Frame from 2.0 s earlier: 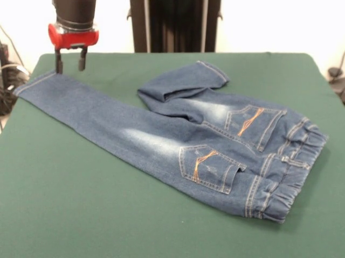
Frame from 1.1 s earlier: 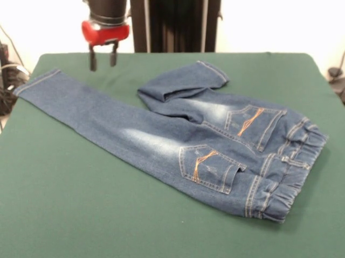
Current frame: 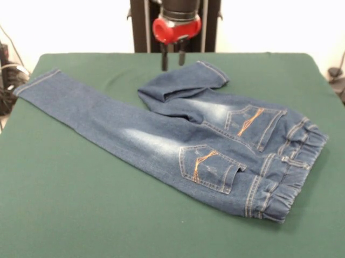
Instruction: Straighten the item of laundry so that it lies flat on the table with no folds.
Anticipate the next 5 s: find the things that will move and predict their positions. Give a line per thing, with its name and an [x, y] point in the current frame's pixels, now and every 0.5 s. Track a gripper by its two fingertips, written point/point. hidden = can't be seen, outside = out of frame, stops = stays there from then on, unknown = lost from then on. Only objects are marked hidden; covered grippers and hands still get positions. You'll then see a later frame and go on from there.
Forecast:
gripper: [178, 65]/[166, 69] [193, 66]/[180, 69] [199, 68]/[186, 72] [204, 68]/[191, 73] [205, 68]/[193, 73] [204, 69]/[192, 74] [204, 69]/[192, 74] [204, 69]/[196, 72] [203, 69]/[203, 69] stops

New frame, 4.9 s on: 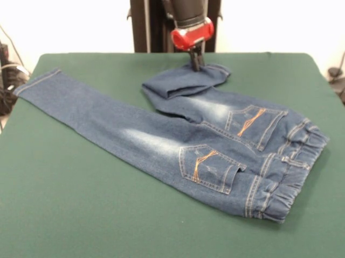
blue jeans: [195, 132] [195, 132] [194, 132] [193, 132] [193, 132] [193, 132] [193, 132] [192, 131] [190, 130] [189, 129] [187, 128]
gripper: [202, 69]/[202, 69] [201, 69]/[201, 69] [192, 69]/[192, 69] [158, 66]/[158, 66] [152, 64]/[152, 64] [152, 62]/[152, 62] [148, 56]/[148, 56] [136, 57]/[136, 57] [115, 56]/[115, 56] [100, 54]/[100, 54] [91, 52]/[91, 52]

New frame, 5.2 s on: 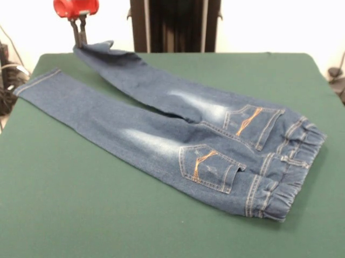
blue jeans: [187, 127] [185, 126] [186, 127] [187, 127] [187, 128] [186, 128] [186, 128] [185, 128] [182, 126] [178, 124] [176, 122]
gripper: [85, 46]/[85, 46] [85, 41]/[85, 41] [99, 44]/[99, 44] [104, 51]/[104, 51] [104, 58]/[104, 58] [102, 62]/[102, 62] [95, 64]/[95, 64] [90, 64]/[90, 64] [81, 64]/[81, 64] [72, 64]/[72, 64] [69, 65]/[70, 66]

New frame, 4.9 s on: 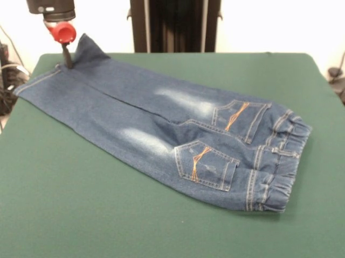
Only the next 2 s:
gripper: [69, 65]/[70, 66] [63, 60]/[65, 65] [53, 51]/[55, 56] [51, 26]/[54, 33] [99, 14]/[89, 18]

